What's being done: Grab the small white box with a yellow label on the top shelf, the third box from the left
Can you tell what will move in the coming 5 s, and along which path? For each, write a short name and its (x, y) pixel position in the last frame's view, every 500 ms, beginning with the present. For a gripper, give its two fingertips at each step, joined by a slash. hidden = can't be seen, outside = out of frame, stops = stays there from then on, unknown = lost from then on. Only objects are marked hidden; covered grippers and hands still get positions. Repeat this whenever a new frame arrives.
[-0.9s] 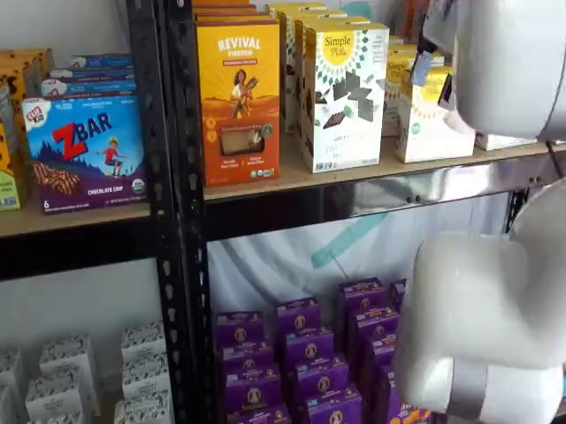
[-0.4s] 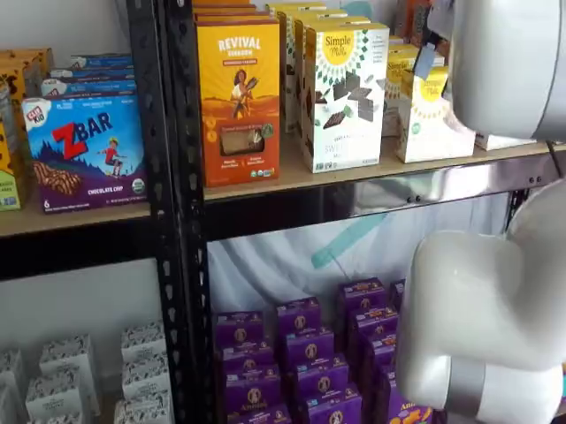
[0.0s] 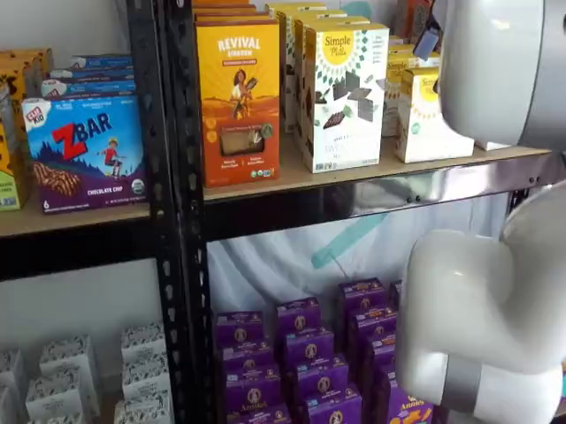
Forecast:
robot gripper: (421, 58)/(440, 93) (421, 58)/(439, 95) (418, 66)/(439, 99) (417, 72)/(442, 102) (421, 74)/(446, 104) (422, 76)/(447, 106) (422, 78)/(446, 108) (422, 80)/(442, 110) (423, 81)/(440, 109) stops

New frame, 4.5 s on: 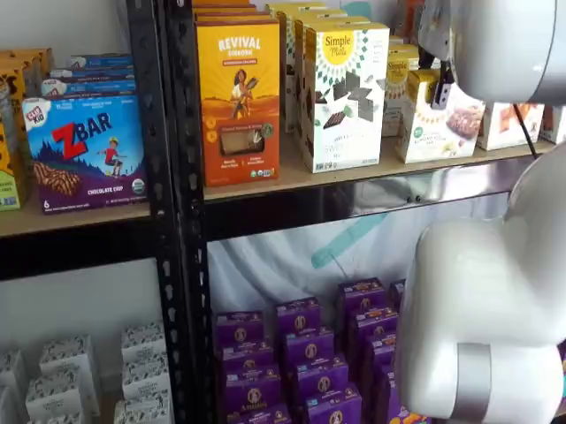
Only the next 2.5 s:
small white box with yellow label: (441, 116) (442, 115) (444, 115) (446, 114) (450, 116) (453, 118)
robot gripper: (424, 83)/(438, 109) (425, 82)/(438, 107) (427, 81)/(438, 105) (430, 79)/(440, 103) (434, 79)/(445, 103) (437, 80)/(448, 106)

